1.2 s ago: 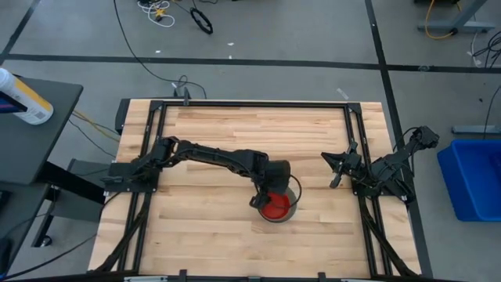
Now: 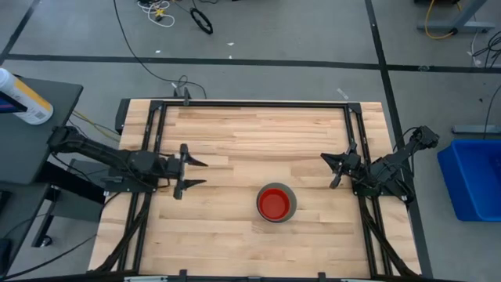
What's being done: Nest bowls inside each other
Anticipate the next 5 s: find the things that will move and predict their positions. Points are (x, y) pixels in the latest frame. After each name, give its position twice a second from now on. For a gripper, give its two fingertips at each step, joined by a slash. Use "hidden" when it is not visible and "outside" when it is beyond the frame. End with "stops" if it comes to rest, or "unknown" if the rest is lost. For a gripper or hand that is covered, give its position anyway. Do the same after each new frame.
robot's left gripper: (208, 165)/(207, 180) (197, 165)/(196, 179) (194, 161)/(194, 174) (194, 160)/(194, 173) (194, 159)/(194, 172) (194, 155)/(195, 168) (195, 163)/(194, 177) (192, 178)/(186, 192) (196, 173)/(191, 186) (197, 171)/(193, 184) (197, 161)/(196, 174)
robot's right gripper: (321, 155)/(321, 154) (320, 161)/(321, 160) (325, 172)/(324, 171) (321, 183)/(321, 182) (316, 156)/(316, 155) (314, 174)/(313, 172) stops

